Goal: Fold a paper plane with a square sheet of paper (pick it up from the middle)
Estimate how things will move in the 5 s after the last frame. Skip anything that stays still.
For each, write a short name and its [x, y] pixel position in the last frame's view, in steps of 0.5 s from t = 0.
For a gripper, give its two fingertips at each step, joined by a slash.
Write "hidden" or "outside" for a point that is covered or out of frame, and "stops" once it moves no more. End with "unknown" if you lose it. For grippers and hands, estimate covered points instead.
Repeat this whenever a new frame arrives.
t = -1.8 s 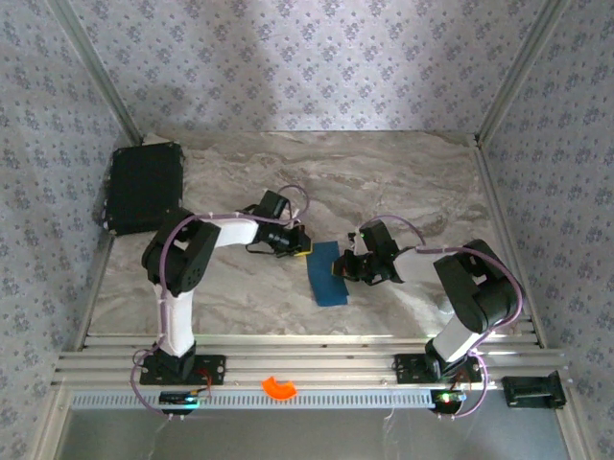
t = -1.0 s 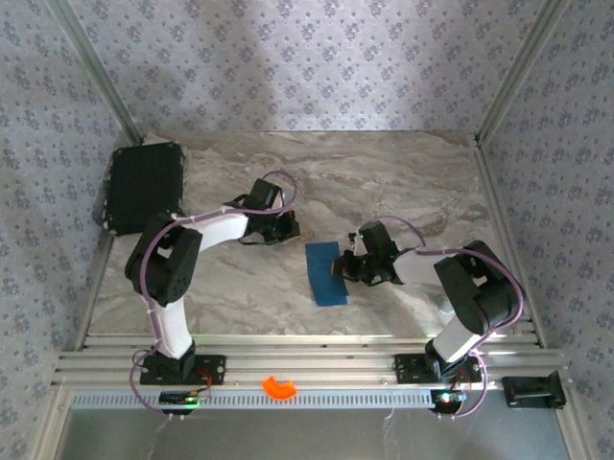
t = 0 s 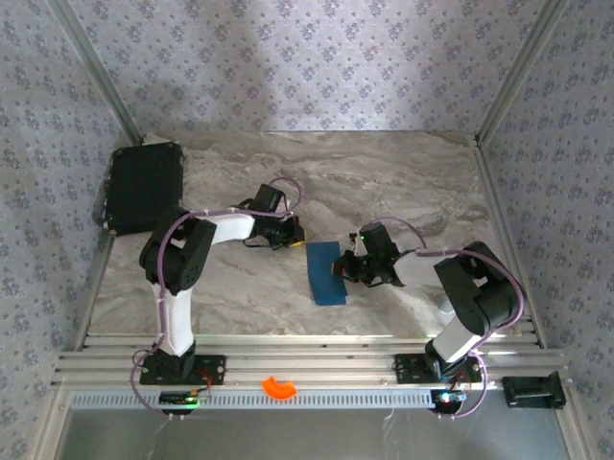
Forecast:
robot's left gripper: [303, 240]/[303, 240] [313, 238]/[313, 238] [316, 274]/[316, 274] [303, 279]/[303, 279] [323, 274]/[323, 274] [308, 289]/[308, 289] [317, 276]/[317, 276] [316, 294]/[316, 294] [303, 298]/[303, 298] [320, 293]/[320, 293] [306, 306]/[306, 306]

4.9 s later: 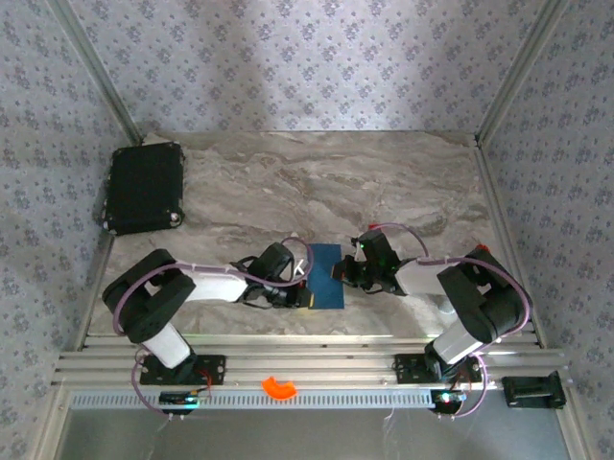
blue sheet of paper: [325, 276] [325, 276] [325, 276] [325, 276] [321, 277] [310, 276] stops
robot's left gripper: [310, 304]/[310, 304] [312, 292]/[313, 292] [317, 304]/[318, 304] [309, 310]/[309, 310] [283, 294]/[284, 294] [270, 272]/[272, 271] [292, 249]/[294, 248] [295, 246]/[297, 245] [292, 251]/[293, 250] stops
robot's right gripper: [334, 275]/[334, 276] [334, 276]/[335, 276] [334, 276]/[335, 276] [334, 275]/[334, 275] [327, 274]/[327, 274] [313, 270]/[317, 271] [339, 279]/[348, 283] [332, 283]/[343, 288] [323, 289]/[335, 295] [319, 287]/[329, 292] [317, 276]/[323, 280]

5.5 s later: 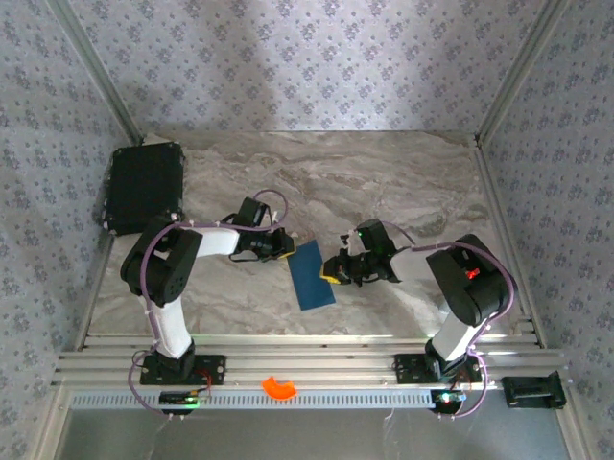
robot's left gripper: [293, 251]/[295, 250] [281, 237]/[297, 231] [278, 253]/[289, 250] [297, 270]/[311, 275] [300, 282]/[318, 298] [310, 276]/[326, 297] [307, 271]/[322, 293] [311, 275]/[317, 284] [312, 275]/[312, 275] [310, 269]/[310, 269] [320, 267]/[320, 267]
robot's right gripper: [320, 275]/[321, 276] [320, 269]/[320, 269] [317, 264]/[319, 266] [317, 263]/[319, 264] [317, 262]/[318, 262] [318, 263]/[319, 264] [318, 263]/[319, 264] [318, 263]/[319, 264] [324, 258]/[331, 263] [350, 261]/[357, 265] [340, 272]/[341, 273]

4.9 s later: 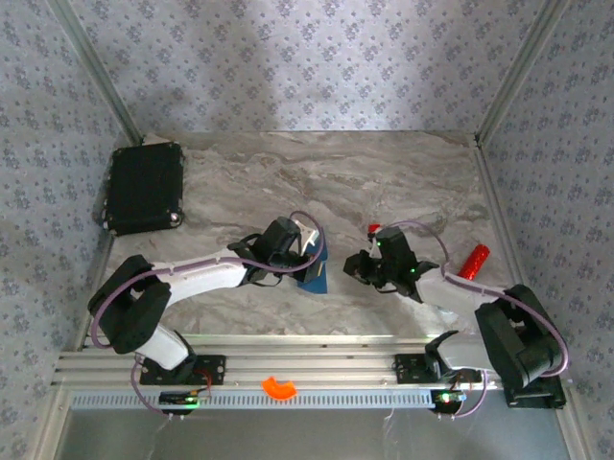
blue sheet of paper: [310, 264] [310, 264] [311, 264] [315, 265] [315, 265] [315, 264] [316, 265] [316, 266] [318, 266] [321, 269] [322, 270]
robot's left gripper: [319, 267]/[319, 267] [315, 268]/[315, 268] [313, 269]/[313, 269] [313, 271]/[313, 271] [313, 271]/[313, 271] [309, 268]/[309, 268] [305, 268]/[305, 268] [305, 269]/[305, 269] [305, 272]/[305, 272] [308, 277]/[308, 277] [309, 276]/[309, 276]
robot's right gripper: [343, 268]/[345, 269] [324, 280]/[325, 280] [325, 283]/[325, 283] [325, 276]/[326, 276] [319, 280]/[321, 280] [321, 279]/[322, 280] [322, 279]/[323, 280] [322, 280]/[323, 280] [323, 280]/[326, 282] [321, 279]/[325, 281] [328, 287]/[329, 287]

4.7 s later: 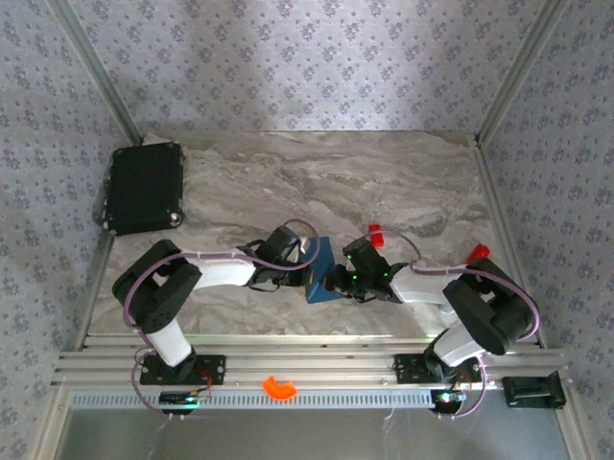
robot's right gripper: [326, 286]/[328, 287] [328, 287]/[329, 287] [328, 287]/[329, 287] [328, 287]/[329, 287] [328, 286]/[330, 287] [328, 286]/[330, 287] [330, 282]/[332, 283] [325, 268]/[325, 268] [322, 275]/[322, 275] [327, 269]/[328, 270] [336, 269]/[337, 269]

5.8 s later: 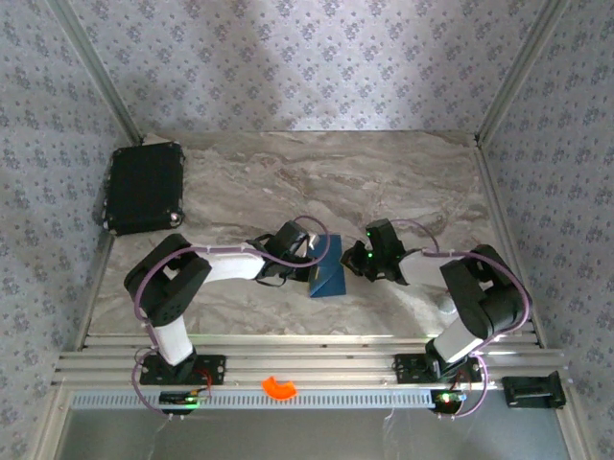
robot's left gripper: [314, 273]/[314, 273] [314, 273]/[314, 273] [314, 273]/[314, 273] [314, 273]/[315, 273] [304, 268]/[316, 270] [320, 269]/[320, 269] [326, 280]/[326, 280] [322, 288]/[322, 288] [320, 290]/[320, 290] [310, 298]/[310, 298] [306, 294]/[306, 294]
robot's right gripper: [342, 261]/[343, 262] [328, 262]/[329, 263] [333, 268]/[335, 269] [329, 272]/[330, 273] stops

